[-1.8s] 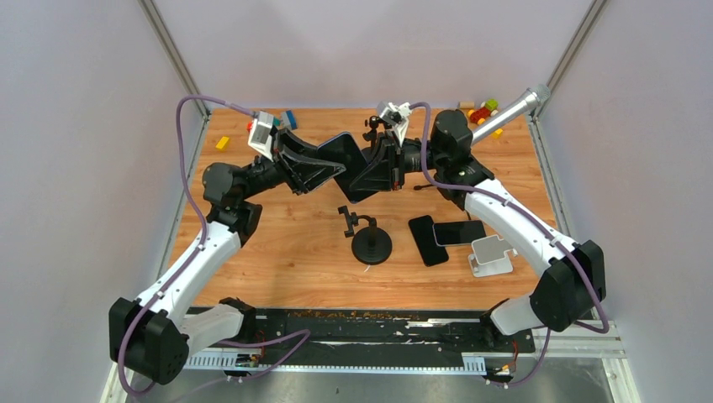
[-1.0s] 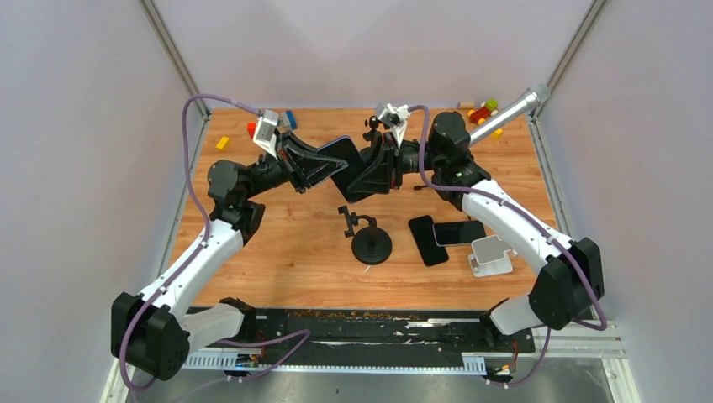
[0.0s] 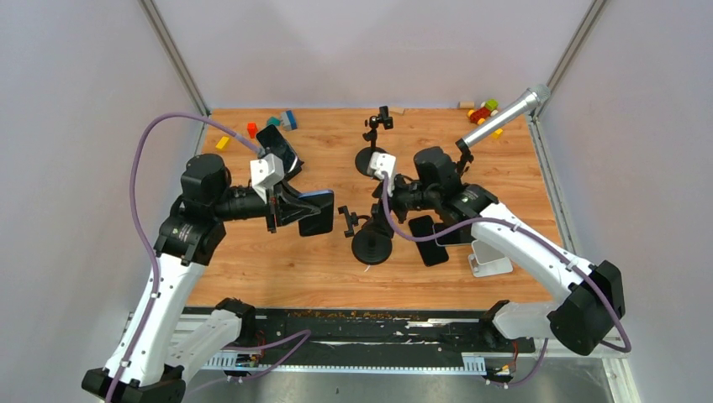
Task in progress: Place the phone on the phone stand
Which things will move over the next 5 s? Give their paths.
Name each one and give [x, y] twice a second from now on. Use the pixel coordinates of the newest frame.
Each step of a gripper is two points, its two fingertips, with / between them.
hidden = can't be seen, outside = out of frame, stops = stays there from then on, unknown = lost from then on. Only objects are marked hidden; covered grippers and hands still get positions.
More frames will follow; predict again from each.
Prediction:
black phone with blue edge: [316, 213] [308, 232] [306, 237] [307, 240] [309, 237] stops
black round-base clamp phone stand: [367, 237] [367, 237] [368, 237] [372, 237] [378, 240] [379, 242] [379, 241] [378, 240] [376, 237] [376, 233] [383, 228]
robot's left gripper: [320, 206]/[320, 208] [311, 231]/[311, 233] [312, 235]/[312, 237] [311, 235]/[311, 237] [313, 231]/[314, 233] stops
robot's right gripper: [362, 227]/[371, 197] [343, 237]/[355, 204] [340, 234]/[353, 202] [355, 237]/[367, 204] [371, 250]/[380, 217] [381, 258]/[387, 225] [371, 255]/[377, 224] [370, 250]/[374, 230] [372, 245]/[374, 233] [377, 239]/[379, 229] [388, 231]/[389, 221]

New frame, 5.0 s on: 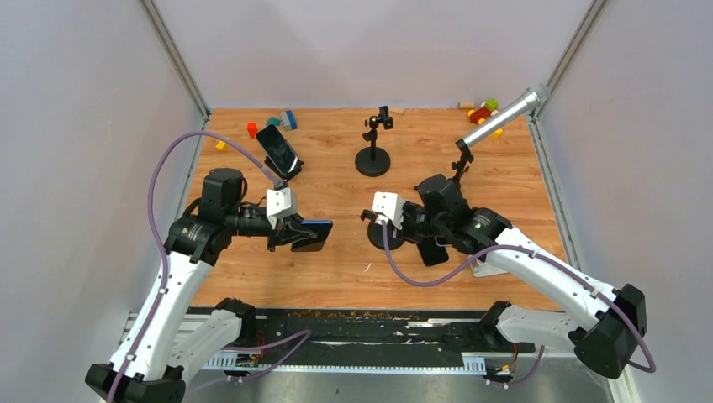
black phone with blue edge: [312, 236] [313, 237] [313, 238] [312, 238] [316, 237] [321, 235] [328, 233] [336, 231] [340, 230] stops
black round-base clamp phone stand: [383, 228] [383, 227] [380, 227] [374, 227] [366, 226] [356, 225] stops
robot's left gripper: [317, 231]/[317, 233] [317, 233]/[317, 234] [316, 234]/[317, 236] [317, 235]/[317, 236] [318, 233]/[319, 234] [326, 232]/[326, 233] [332, 231]/[332, 232] [340, 228]/[340, 230] [345, 227]/[344, 228] stops
robot's right gripper: [388, 231]/[389, 222] [386, 240]/[390, 218] [383, 235]/[387, 221] [380, 231]/[382, 223] [363, 233]/[363, 225] [361, 228]/[361, 212] [368, 217]/[370, 201] [374, 215]/[377, 200] [374, 218]/[378, 204] [376, 219]/[379, 207] [379, 214]/[382, 206]

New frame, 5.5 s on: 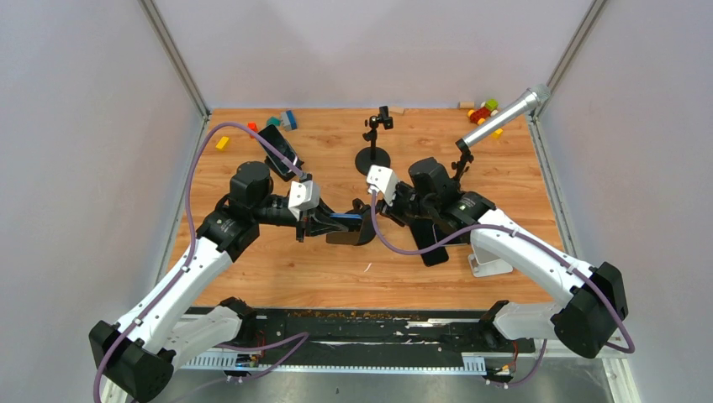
black phone with blue edge: [344, 229] [345, 229] [353, 230] [376, 235] [387, 230] [388, 223] [382, 221] [375, 221] [366, 218] [363, 216] [362, 213]
robot's left gripper: [348, 226]/[348, 227] [350, 226]/[350, 227] [357, 227]/[357, 229] [381, 239]/[380, 240] [395, 227]/[395, 229] [393, 217]/[393, 218] [386, 218]/[386, 219] [380, 217]/[380, 219] [373, 214]/[373, 215] [369, 210]/[369, 211] [366, 206]/[367, 207]

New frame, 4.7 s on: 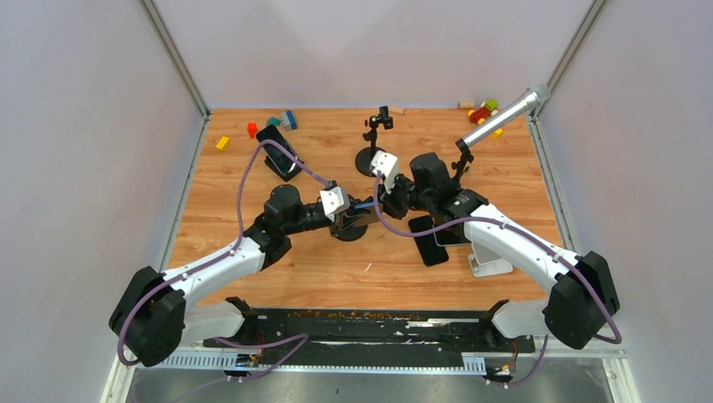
black phone with blue edge: [363, 215] [362, 211] [361, 207] [358, 201] [346, 190] [335, 182] [334, 183] [334, 184] [335, 182] [336, 169] [336, 144]
black round-base clamp phone stand: [351, 218] [352, 216] [352, 214] [351, 210] [339, 202] [326, 197] [326, 197] [326, 197] [327, 196] [329, 187] [331, 165]
robot's left gripper: [368, 209]/[368, 210] [365, 205]/[365, 206] [362, 200]/[362, 201] [359, 196]/[360, 197] [336, 179]/[337, 180] [337, 179]/[338, 179] [336, 179]/[339, 182] [333, 168]/[343, 176] [337, 177]/[340, 179] [336, 160]/[337, 160] [341, 137]/[342, 137]
robot's right gripper: [375, 203]/[377, 200] [376, 200]/[378, 197] [377, 197]/[379, 195] [378, 196]/[380, 193] [398, 189]/[398, 189] [385, 205]/[391, 195] stops

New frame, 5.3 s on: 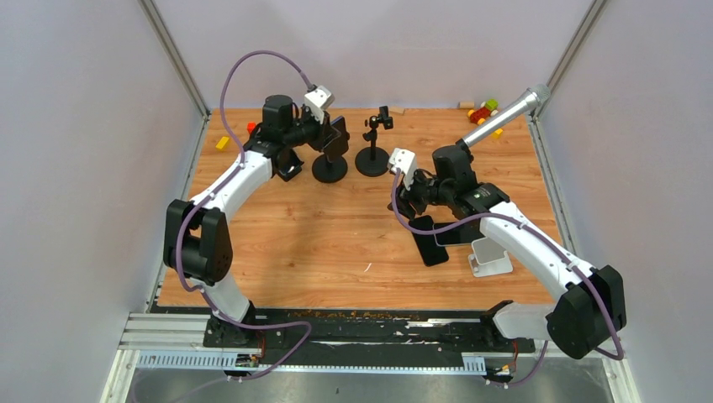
black round-base clamp phone stand: [374, 147] [374, 147] [374, 147] [374, 147] [374, 147] [374, 147] [374, 147] [375, 147] [374, 159] [361, 196] [329, 233]
robot's left gripper: [337, 131]/[338, 132] [332, 132]/[333, 132] [329, 131]/[330, 131] [323, 127]/[331, 134] [323, 100]/[342, 118] [356, 90]/[379, 109] [373, 111]/[397, 123] [375, 118]/[396, 129] [380, 126]/[399, 139] [365, 170]/[376, 189] [354, 205]/[356, 222]
robot's right gripper: [389, 206]/[395, 192] [389, 206]/[396, 191] [389, 206]/[396, 191] [389, 206]/[396, 191] [390, 205]/[397, 190] [401, 196]/[412, 176] [401, 197]/[415, 173] [399, 200]/[412, 175] [399, 201]/[412, 176] [407, 195]/[422, 169] [403, 198]/[417, 173]

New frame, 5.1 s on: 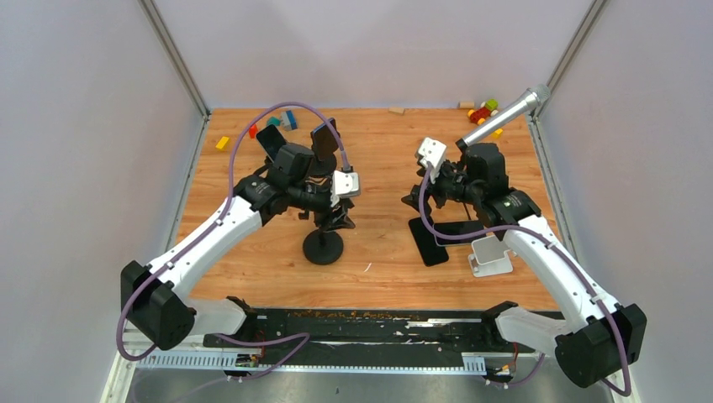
robot's left gripper: [353, 207]/[355, 226] [333, 197]/[338, 228] [316, 199]/[328, 230] [322, 210]/[330, 230] [332, 221]/[334, 231] [336, 225]/[337, 235] [337, 225]/[337, 234] [333, 205]/[337, 233] [327, 205]/[332, 231] [334, 221]/[335, 231] [344, 219]/[342, 229]
robot's right gripper: [403, 198]/[416, 174] [401, 200]/[414, 176] [400, 202]/[413, 178] [400, 203]/[412, 179] [399, 203]/[412, 179] [401, 202]/[413, 178] [402, 205]/[414, 180] [401, 206]/[413, 181] [400, 208]/[412, 183] stops

